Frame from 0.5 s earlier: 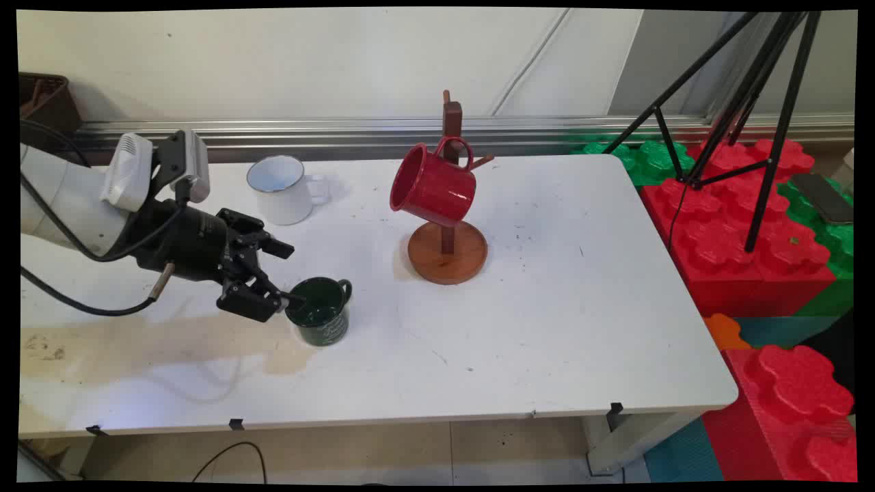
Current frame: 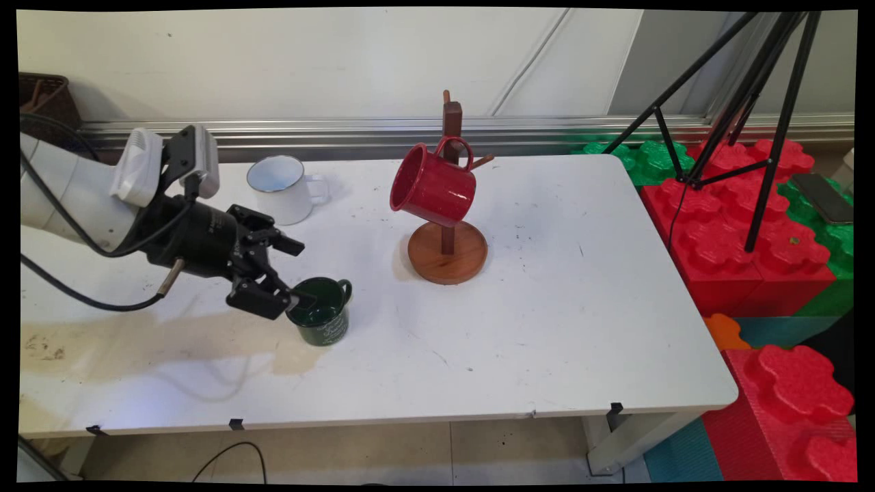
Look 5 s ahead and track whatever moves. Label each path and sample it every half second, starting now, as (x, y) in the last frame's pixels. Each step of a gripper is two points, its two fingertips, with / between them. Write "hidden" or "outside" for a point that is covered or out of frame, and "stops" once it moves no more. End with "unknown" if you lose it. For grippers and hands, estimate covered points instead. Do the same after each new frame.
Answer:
red mug: (433, 184) (433, 184) (433, 184) (433, 184) (433, 184) (434, 184) (435, 184) (437, 183) (437, 176) (434, 169) (437, 165)
black robot gripper: (312, 301)/(302, 249) (342, 274)/(329, 225) (372, 247)/(356, 201) (398, 227)/(380, 184) (416, 222)/(398, 181) (432, 223)/(416, 186) (439, 219)/(424, 192) (439, 206)/(435, 198) (441, 196)/(437, 189) (436, 191)/(432, 184) (438, 190)/(434, 183)

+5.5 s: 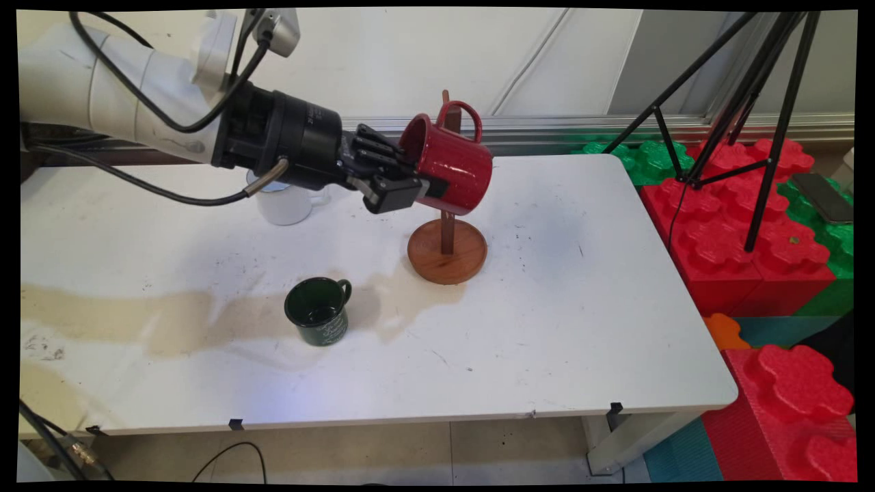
red mug: (446, 163) (443, 178) (408, 208) (369, 239) (314, 255) (268, 247) (245, 237) (235, 250) (230, 271) (236, 284) (238, 290)
black robot gripper: (447, 189)/(443, 182) (441, 209)/(437, 202) (401, 241)/(398, 233) (357, 272)/(356, 263) (299, 286)/(299, 278) (255, 277)/(255, 269) (234, 267)/(234, 258) (224, 277)/(224, 269) (219, 298)/(219, 290) (225, 309)/(225, 301) (227, 322)/(228, 297)

